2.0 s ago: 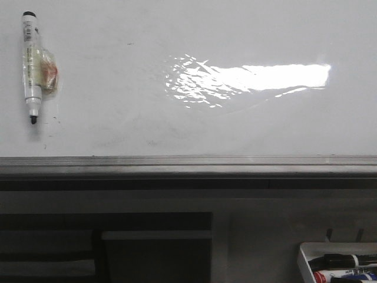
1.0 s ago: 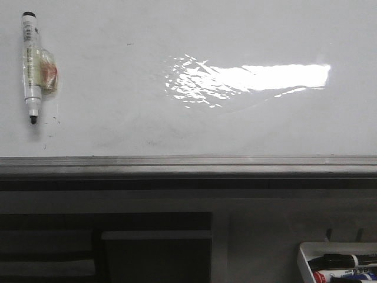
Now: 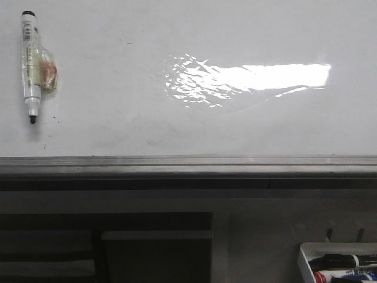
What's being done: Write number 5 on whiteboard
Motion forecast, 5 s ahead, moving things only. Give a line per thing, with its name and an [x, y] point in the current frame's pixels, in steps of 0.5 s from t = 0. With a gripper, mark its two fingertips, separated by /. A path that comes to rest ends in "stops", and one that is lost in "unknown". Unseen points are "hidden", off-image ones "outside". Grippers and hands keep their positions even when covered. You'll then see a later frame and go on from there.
white marker with black tip and taped red magnet: [35, 67] [35, 67] [35, 67] [35, 67] [35, 67] [35, 67] [45, 70] [95, 80] [136, 88] [137, 88] [147, 80]
left gripper: outside outside outside outside outside [52, 77]/[37, 70] [59, 93]/[39, 79] [88, 118]/[73, 95] [117, 134]/[105, 107] [120, 140]/[106, 106] [117, 143]/[105, 90]
right gripper: outside outside outside outside outside outside outside outside [195, 71]/[241, 76] [121, 78]/[169, 82] [134, 73]/[169, 78]

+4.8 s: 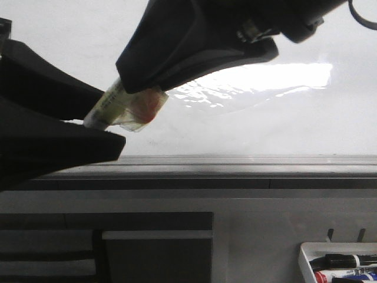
white marker with black tip and taped red magnet: [137, 87] [160, 59] [166, 3] [163, 23] [176, 70] [157, 12] [155, 2] [177, 0] [164, 16] [100, 52] [84, 50]
left gripper: [122, 148]/[105, 105] [99, 120]/[90, 68] [42, 45]/[28, 36] [37, 35]/[24, 28] [37, 35]/[24, 28] [37, 36]/[24, 29] [37, 36]/[24, 29] [37, 35]/[24, 28] [58, 49]/[43, 37] [105, 87]/[86, 63] [89, 87]/[69, 66]
right gripper: [123, 78]/[160, 83] [146, 68]/[178, 73] outside [158, 14]/[180, 17] [168, 60]/[191, 61] outside outside outside outside [90, 30]/[126, 30] [90, 31]/[127, 31]

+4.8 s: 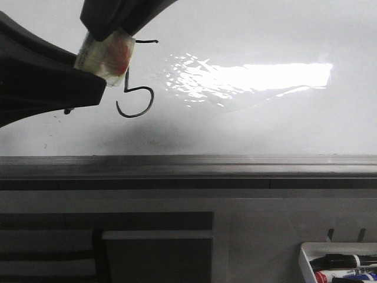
white marker with black tip and taped red magnet: [100, 52] [60, 47] [37, 50] [49, 59] stops
left gripper: [103, 92]/[84, 68] [69, 80]/[47, 62] [48, 80]/[28, 29] [64, 85]/[57, 24] [67, 83]/[54, 22] outside outside outside outside outside outside

